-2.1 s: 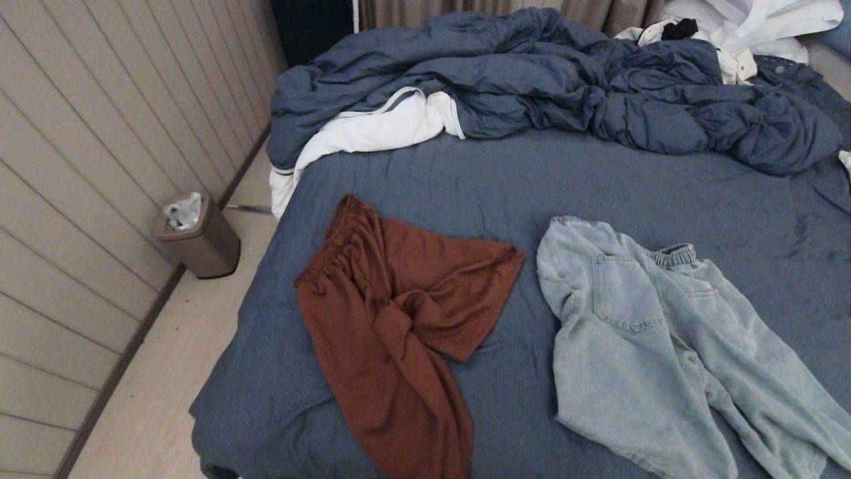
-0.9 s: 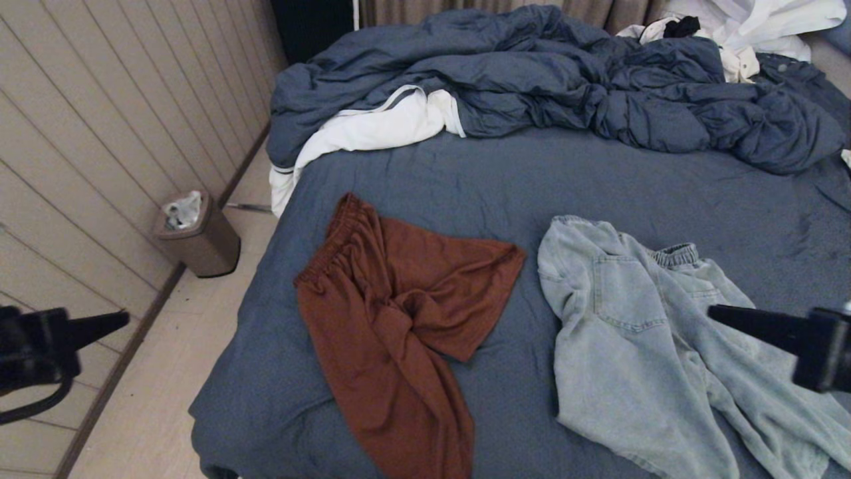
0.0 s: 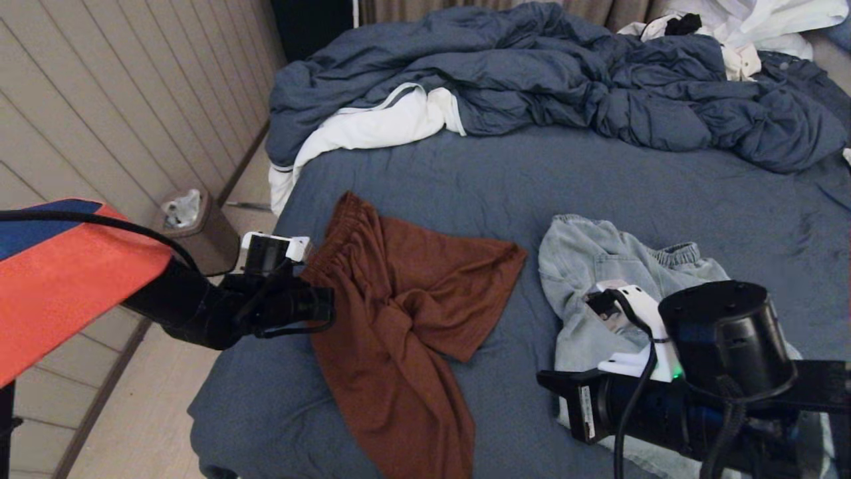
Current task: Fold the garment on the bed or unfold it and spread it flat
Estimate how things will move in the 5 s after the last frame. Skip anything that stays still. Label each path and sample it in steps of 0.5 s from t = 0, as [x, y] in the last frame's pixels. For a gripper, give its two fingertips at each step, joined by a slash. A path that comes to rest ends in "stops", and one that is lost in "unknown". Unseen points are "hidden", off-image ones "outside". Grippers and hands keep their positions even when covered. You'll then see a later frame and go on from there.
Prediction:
robot's left gripper: [332, 297]/[333, 297] [313, 291]/[339, 292] [274, 279]/[315, 278] [275, 290]/[319, 289] [294, 294]/[303, 293] [295, 289]/[296, 289] [281, 276]/[283, 276] stops
robot's right gripper: [545, 373]/[546, 372] [544, 380]/[546, 379] [541, 379]/[543, 378] [541, 381]/[542, 381] [533, 394]/[534, 394] [500, 432]/[501, 432] [462, 471]/[474, 463] outside/[479, 477] outside/[473, 458] [409, 478]/[461, 440] [423, 472]/[451, 450]

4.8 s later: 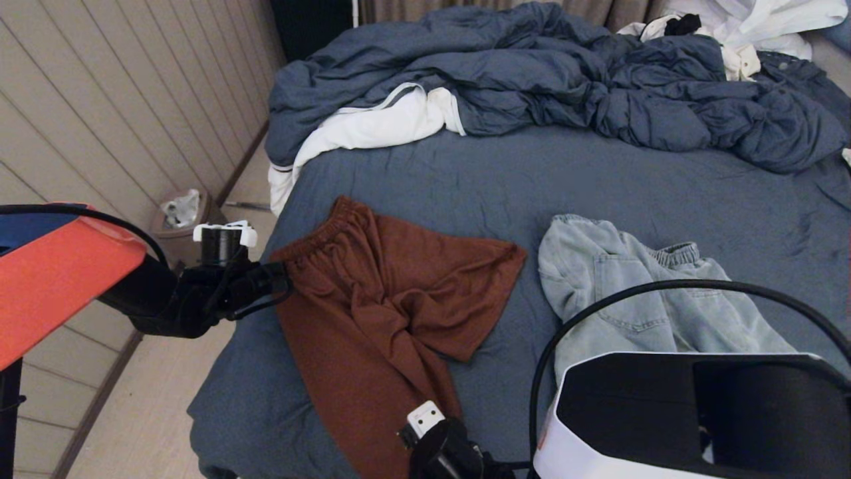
brown shorts: [392, 327] [390, 327] [390, 325] [391, 322] [390, 332] [389, 342] [387, 314] [390, 292] stops
robot's left gripper: [278, 272]/[280, 272] [278, 273]/[280, 272] [269, 275]/[271, 275] [257, 313]/[259, 312] [243, 358]/[245, 358] [233, 369]/[235, 368] [231, 294]/[233, 294] [246, 249]/[248, 249] [272, 243]/[273, 243] [274, 243]/[295, 239] [236, 214]/[278, 197]
robot's right gripper: [416, 478]/[458, 447] [435, 456]/[437, 455] [442, 424]/[444, 423] [475, 428]/[477, 426] [511, 465]/[513, 463] [521, 447]/[523, 446] [498, 332]/[500, 331] [490, 277]/[491, 277] [490, 267]/[492, 267] [478, 270]/[501, 268] [471, 260]/[511, 257]

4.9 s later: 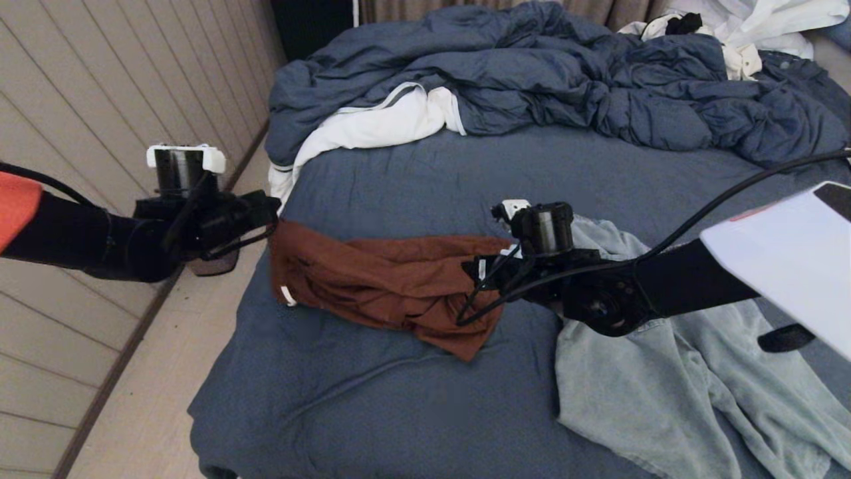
robot's left gripper: [242, 216]/[282, 201] [231, 227]/[279, 207] [299, 269]/[350, 259] [330, 278]/[381, 276] [333, 286]/[362, 286] [353, 283]/[354, 283] [365, 276]/[366, 276] [355, 237]/[355, 236] [338, 216]/[339, 215] [356, 237]/[359, 236] [338, 230]/[373, 223]
robot's right gripper: [471, 261]/[511, 258] [472, 266]/[475, 265] [450, 294]/[452, 294] [440, 308]/[442, 308] [445, 305]/[447, 304] [446, 304]/[447, 303] [446, 303]/[448, 303] [445, 303]/[447, 303] [446, 302]/[447, 302] [447, 299]/[448, 298] [450, 290]/[452, 289]

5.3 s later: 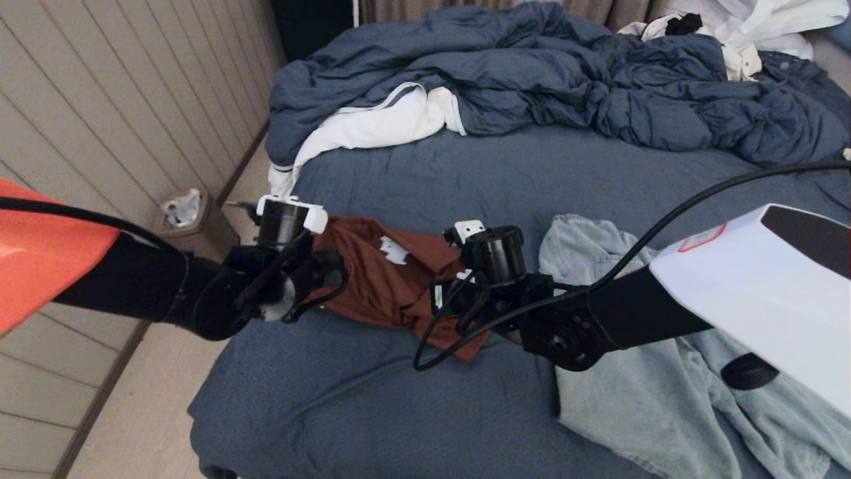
robot's left gripper: [301, 265]/[348, 256] [267, 287]/[322, 270] [264, 291]/[322, 273] [263, 292]/[321, 273] [263, 295]/[322, 276] [263, 297]/[322, 278] [263, 297]/[322, 278] [262, 301]/[322, 282] [267, 298]/[325, 279] stops
robot's right gripper: [449, 280]/[451, 280] [444, 283]/[445, 283] [442, 276]/[444, 276] [450, 251]/[451, 251] [474, 232]/[475, 232] [488, 221]/[490, 221] [459, 257]/[461, 257] [457, 266]/[458, 266] [455, 264]/[457, 264] [454, 286]/[456, 286] [461, 316]/[463, 316]

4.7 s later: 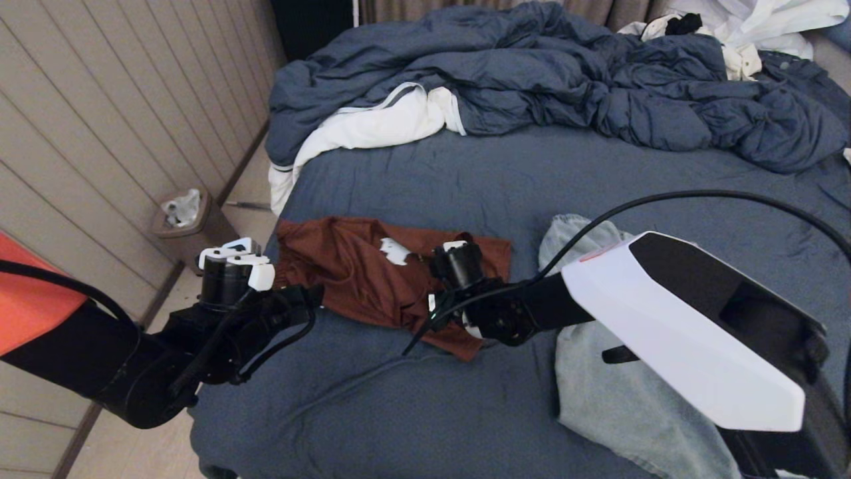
robot's right gripper: [455, 295]/[457, 294] [466, 330]/[468, 330] [471, 316]/[473, 316] [450, 275]/[452, 275] [430, 280]/[431, 280] [447, 323]/[448, 323] [460, 323]/[461, 323] [447, 295]/[449, 295] [454, 272]/[455, 272] [470, 229]/[472, 229] [513, 211]/[515, 211]

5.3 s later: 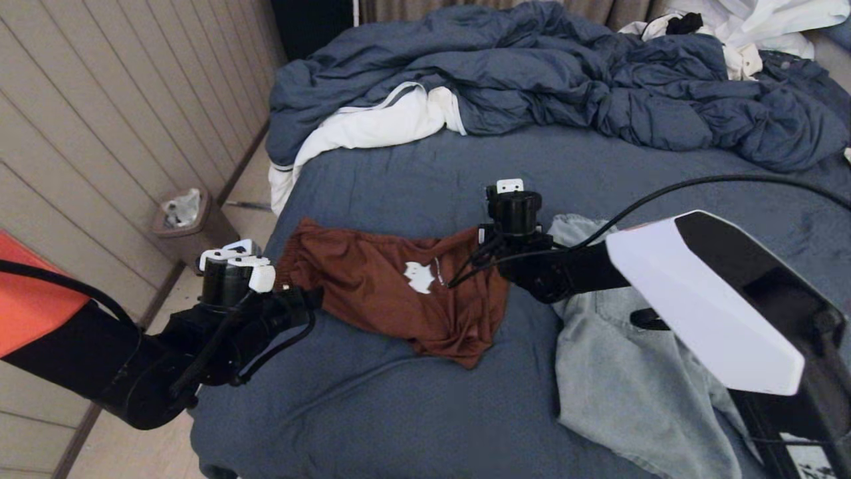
brown shorts: [398, 286] [398, 286] [398, 286] [398, 286] [398, 286] [396, 286] [396, 286] [412, 284] [484, 279] [487, 274] [445, 273]
robot's left gripper: [269, 304]/[327, 286] [263, 299]/[320, 280] [261, 301]/[317, 281] [260, 301]/[316, 282] [250, 294]/[306, 273] [251, 296]/[307, 275] [252, 297]/[307, 276] [254, 301]/[309, 281] [255, 305]/[311, 286] [255, 304]/[311, 284] [252, 299]/[308, 279]
robot's right gripper: [512, 221]/[514, 221] [518, 265]/[520, 265] [482, 280]/[511, 283] [463, 295]/[505, 298] [463, 294]/[509, 297] [467, 299]/[497, 301] [483, 295]/[486, 296] [514, 282]/[516, 282] [590, 271]/[593, 272] [552, 237]/[555, 238] [437, 244]/[440, 244]

